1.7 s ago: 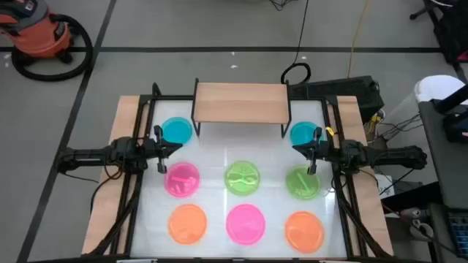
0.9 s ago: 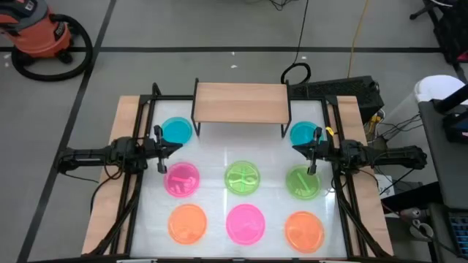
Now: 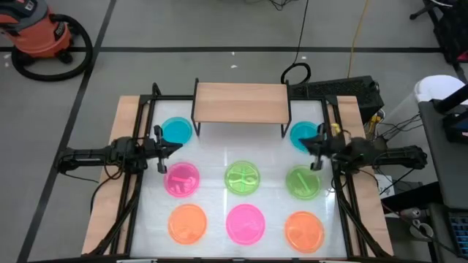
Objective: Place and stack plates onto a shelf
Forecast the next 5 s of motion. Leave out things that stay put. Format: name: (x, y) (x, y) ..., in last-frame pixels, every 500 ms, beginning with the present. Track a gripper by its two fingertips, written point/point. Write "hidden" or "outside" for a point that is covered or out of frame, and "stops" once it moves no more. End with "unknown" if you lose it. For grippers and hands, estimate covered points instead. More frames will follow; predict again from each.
teal plastic plate: (305, 137) (305, 137) (305, 137) (305, 137) (305, 136) (305, 135) (303, 135) (299, 135) (295, 146) (283, 149) (272, 127)
robot's right gripper: (298, 139)/(298, 139) (312, 127)/(312, 127) (286, 131)/(286, 130) (287, 141)/(291, 134) (297, 145)/(302, 140) (295, 149)/(300, 144) (298, 148)/(299, 147) (291, 141)/(291, 141) (294, 154)/(294, 154) (286, 153)/(286, 153) (287, 127)/(287, 127)

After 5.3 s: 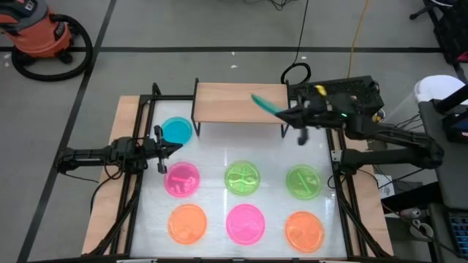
teal plastic plate: (268, 105) (257, 104) (265, 102) stops
robot's left gripper: (183, 146)/(183, 146) (183, 146)/(183, 146) (183, 146)/(183, 146) (183, 146)/(183, 146) (183, 146)/(183, 146) (183, 146)/(183, 146) (182, 144)/(182, 145) (173, 136)/(173, 137) (174, 136)/(174, 136) (196, 145)/(196, 146) (205, 161)/(205, 162)
robot's right gripper: (273, 113)/(273, 113) (255, 115)/(255, 115) (260, 116)/(260, 116) (260, 117)/(260, 115) (259, 118)/(260, 113) (274, 123)/(275, 117) (272, 143)/(272, 138) (277, 146)/(277, 140) stops

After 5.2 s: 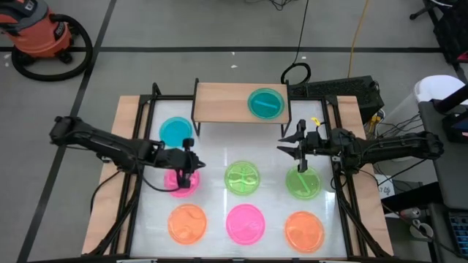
teal plastic plate: (175, 131) (175, 131) (175, 131) (175, 131) (175, 131) (175, 128) (186, 139) (206, 148) (241, 115) (264, 103) (266, 104)
robot's left gripper: (205, 165)/(205, 166) (185, 147)/(187, 153) (182, 141)/(185, 146) (184, 140)/(186, 146) (183, 139)/(184, 143) (184, 141)/(185, 141) (179, 141)/(179, 141) (203, 172)/(203, 172) (236, 131)/(236, 131) (258, 118)/(258, 118) (262, 113)/(261, 117)
robot's right gripper: (277, 146)/(277, 141) (277, 146)/(277, 141) (277, 146)/(277, 141) (277, 146)/(277, 141) (277, 146)/(277, 141) (277, 146)/(277, 141) (277, 147)/(277, 141) (278, 145)/(278, 140) (291, 151)/(289, 145) stops

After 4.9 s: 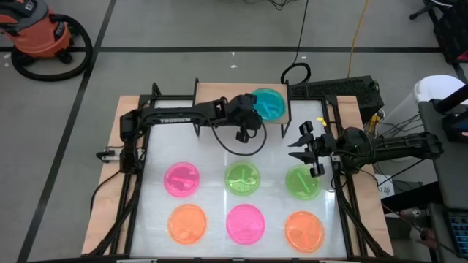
green plastic plate: (242, 178) (242, 178) (242, 178) (242, 178) (242, 178) (242, 178) (245, 172) (250, 155) (260, 120) (267, 103) (266, 102)
robot's left gripper: (261, 116)/(260, 118) (252, 100)/(253, 109) (221, 116)/(223, 125) (213, 132)/(214, 140) (213, 134)/(215, 142) stops
robot's right gripper: (289, 152)/(288, 146) (285, 155)/(284, 149) (274, 155)/(274, 148) (262, 184)/(259, 175) (258, 190)/(255, 182) (255, 188)/(252, 180) (253, 185)/(253, 185) (251, 181)/(251, 181) (265, 124)/(265, 124) (265, 115)/(265, 115) (263, 115)/(264, 113)

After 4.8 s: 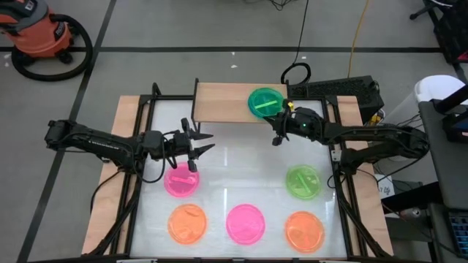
robot's left gripper: (214, 136)/(215, 144) (214, 137)/(216, 145) (210, 151)/(211, 159) (191, 167)/(192, 174) (189, 158)/(189, 164) (186, 155)/(187, 160) (186, 158)/(186, 163) (187, 161)/(187, 166) stops
robot's right gripper: (263, 116)/(263, 116) (262, 114)/(265, 109) (260, 132)/(262, 125) (260, 146)/(262, 139) (260, 146)/(262, 139) (260, 145)/(262, 138) (261, 146)/(262, 140) stops

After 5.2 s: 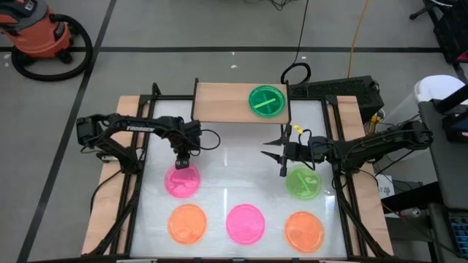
pink plastic plate: (182, 180) (182, 180) (183, 180) (185, 179) (211, 158) (238, 130) (248, 118) (257, 106) (263, 99) stops
robot's left gripper: (188, 158)/(188, 161) (185, 159)/(184, 166) (185, 162)/(185, 165) (183, 163)/(183, 163) (208, 144)/(208, 144) (238, 103)/(238, 103) (254, 83)/(254, 83) (256, 78)/(258, 81) (251, 72)/(252, 76) (233, 87)/(233, 93) (234, 91)/(236, 94)
robot's right gripper: (261, 151)/(262, 144) (261, 151)/(262, 145) (261, 151)/(262, 145) (261, 150)/(262, 143) (275, 153)/(276, 146) (285, 154)/(285, 147) (284, 154)/(285, 147) (285, 153)/(286, 146) (283, 155)/(284, 148) (282, 150)/(283, 143) (279, 146)/(281, 139)

